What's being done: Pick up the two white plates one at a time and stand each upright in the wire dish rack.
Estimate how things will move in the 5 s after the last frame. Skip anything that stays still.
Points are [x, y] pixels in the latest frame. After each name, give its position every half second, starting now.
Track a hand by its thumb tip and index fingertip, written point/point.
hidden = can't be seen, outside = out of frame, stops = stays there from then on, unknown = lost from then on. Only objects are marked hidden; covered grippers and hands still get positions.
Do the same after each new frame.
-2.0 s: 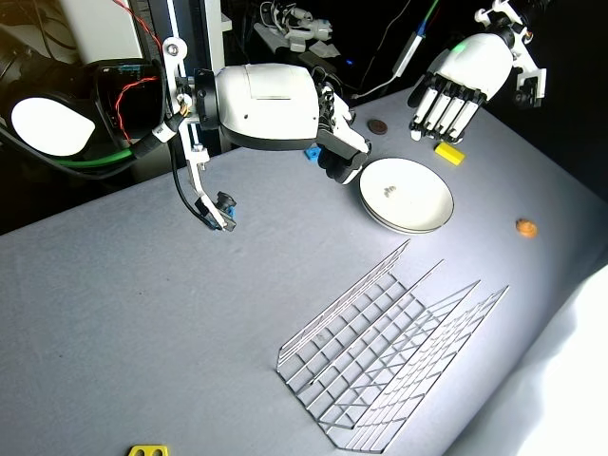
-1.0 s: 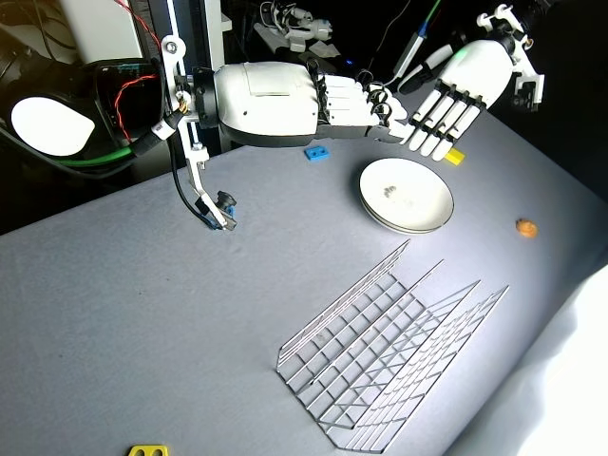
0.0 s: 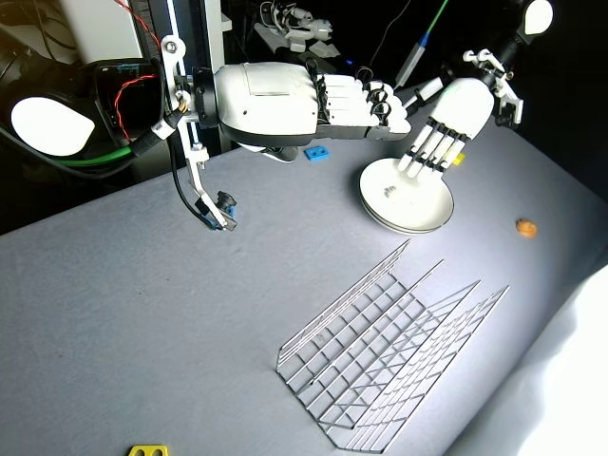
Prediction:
white plate: [407, 195] [407, 195] [407, 195] [407, 197] [407, 196] [407, 195] [407, 195] [407, 195] [402, 197] [395, 200] [395, 200]
left robot hand: [295, 157]/[402, 117] [298, 159]/[402, 117] [300, 161]/[403, 116] [294, 173]/[398, 135] [292, 179]/[391, 140] [294, 179]/[392, 139] [296, 178]/[394, 137] [297, 176]/[394, 136] [299, 173]/[397, 137] [306, 189]/[399, 156] [321, 213]/[403, 183]
right robot hand: [397, 114]/[401, 171] [401, 118]/[398, 176] [400, 116]/[396, 177] [383, 119]/[378, 180] [386, 121]/[385, 178] [398, 122]/[401, 176] [402, 126]/[407, 181] [399, 126]/[405, 182] [389, 126]/[390, 184] [375, 129]/[372, 188] [371, 132]/[372, 188]

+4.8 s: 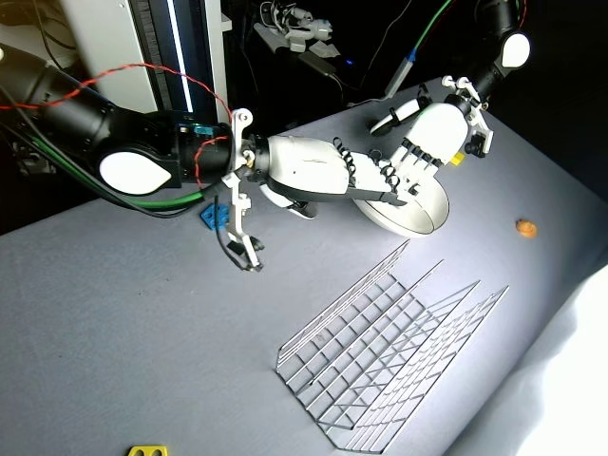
white plate: [395, 200] [395, 200] [395, 200] [395, 200] [395, 200] [396, 199] [395, 197] [392, 186] [398, 158] [402, 154] [408, 159]
left robot hand: [315, 214]/[400, 183] [329, 213]/[407, 183] [341, 211]/[413, 184] [351, 208]/[409, 192] [355, 207]/[404, 194] [356, 206]/[399, 194] [359, 201]/[396, 192] [369, 182]/[403, 179] [379, 147]/[415, 156] [384, 130]/[420, 148] [391, 123]/[432, 142]
right robot hand: [371, 132]/[372, 188] [371, 132]/[372, 188] [372, 132]/[373, 188] [372, 132]/[374, 188] [384, 127]/[390, 183] [399, 121]/[409, 178] [416, 113]/[431, 170] [437, 96]/[460, 157] [447, 93]/[477, 152] [454, 89]/[480, 151] [455, 76]/[473, 154]

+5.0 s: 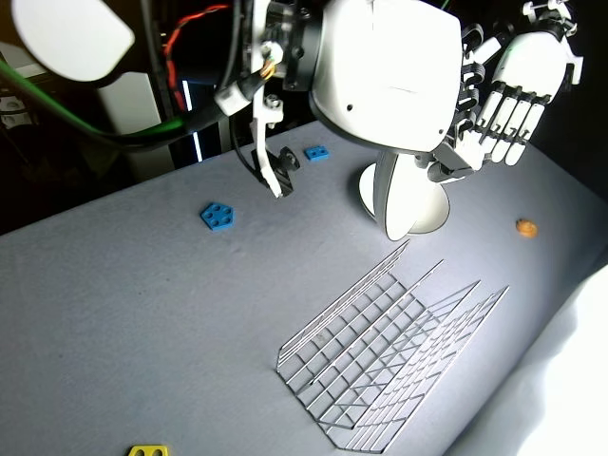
white plate: [408, 159] [409, 201] [397, 223] [392, 246] [390, 270] [394, 294] [407, 313] [413, 324] [407, 337] [399, 349] [391, 353]
left robot hand: [391, 123]/[432, 142] [392, 163]/[439, 171] [391, 185]/[439, 197] [389, 204]/[431, 218] [388, 223]/[430, 241] [392, 243]/[435, 266] [404, 261]/[449, 287] [416, 271]/[451, 304] [414, 285]/[445, 318] [407, 301]/[435, 334] [401, 306]/[426, 336]
right robot hand: [455, 76]/[473, 154] [441, 87]/[452, 163] [425, 110]/[439, 172] [414, 121]/[429, 175] [411, 127]/[425, 180] [411, 128]/[424, 185] stops

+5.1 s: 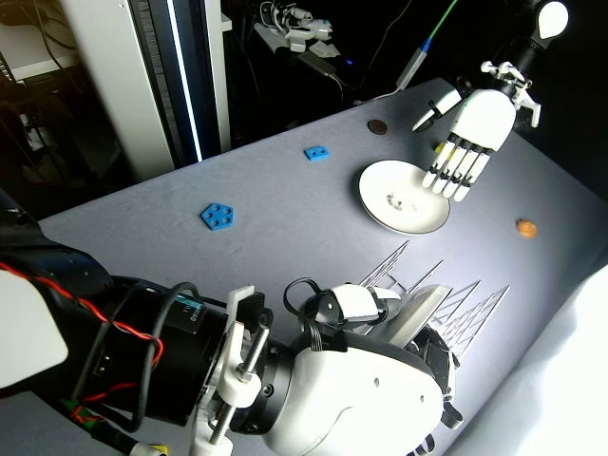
white plate: [389, 353] [385, 359] [385, 359] [389, 367] stops
white plate: [405, 198] [405, 198] [405, 198] [405, 198] [405, 198] [405, 198] [405, 198] [413, 194] stops
left robot hand: [400, 307]/[424, 336] [394, 314]/[418, 346] [394, 315]/[418, 346] [402, 300]/[441, 345] [411, 292]/[469, 340] [470, 270]/[565, 294] [461, 221]/[605, 210] [402, 190]/[538, 162] [378, 190]/[483, 164] [374, 191]/[464, 170] [372, 202]/[446, 183]

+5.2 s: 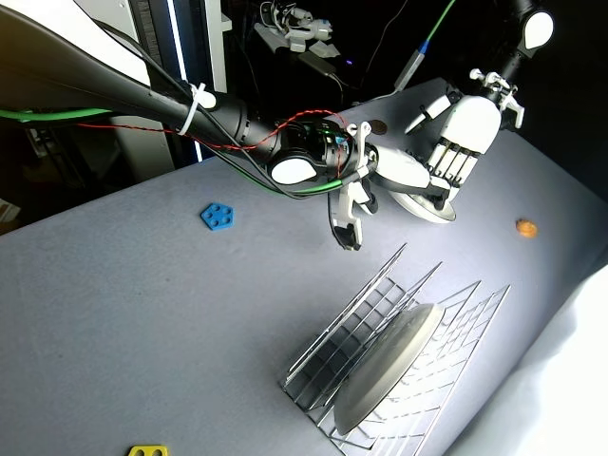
white plate: [417, 192] [416, 192] [413, 193] [406, 193] [393, 191] [384, 175] [388, 152] [399, 164] [400, 185] [389, 219] [384, 245]
left robot hand: [373, 210]/[439, 190] [384, 206]/[423, 193] [384, 204]/[418, 192] [377, 204]/[410, 194] [364, 197]/[397, 192] [366, 169]/[403, 172] [369, 134]/[407, 146] [379, 136]/[420, 151] [384, 153]/[427, 168] [379, 187]/[422, 199] [374, 213]/[416, 227]
right robot hand: [406, 132]/[418, 188] [405, 132]/[418, 188] [406, 132]/[420, 188] [416, 130]/[434, 187] [432, 126]/[455, 186] stops

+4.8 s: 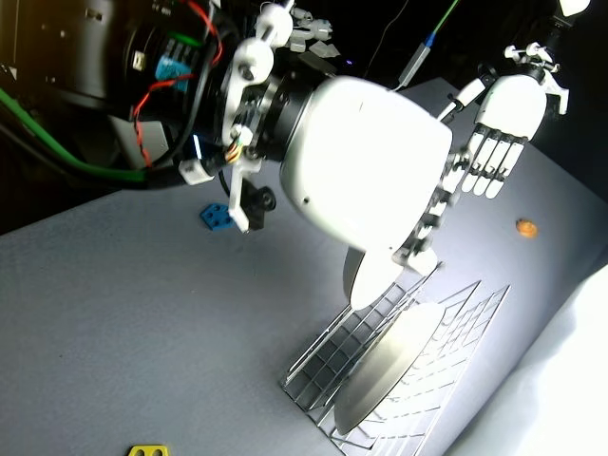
white plate: [389, 368] [389, 368] [389, 368] [386, 377] [389, 382] [393, 383] [396, 386] [402, 390] [409, 394] stops
white plate: [385, 236] [383, 258] [380, 281] [382, 292] [382, 296] [380, 300] [378, 303] [379, 307] stops
left robot hand: [374, 203]/[418, 218] [373, 227]/[414, 241] [372, 252]/[410, 264] [373, 263]/[410, 276] [374, 268]/[409, 281] [372, 272]/[407, 284] [369, 275]/[403, 288] [367, 276]/[413, 289] [363, 275]/[429, 290] [366, 266]/[463, 276] [386, 238]/[501, 252]

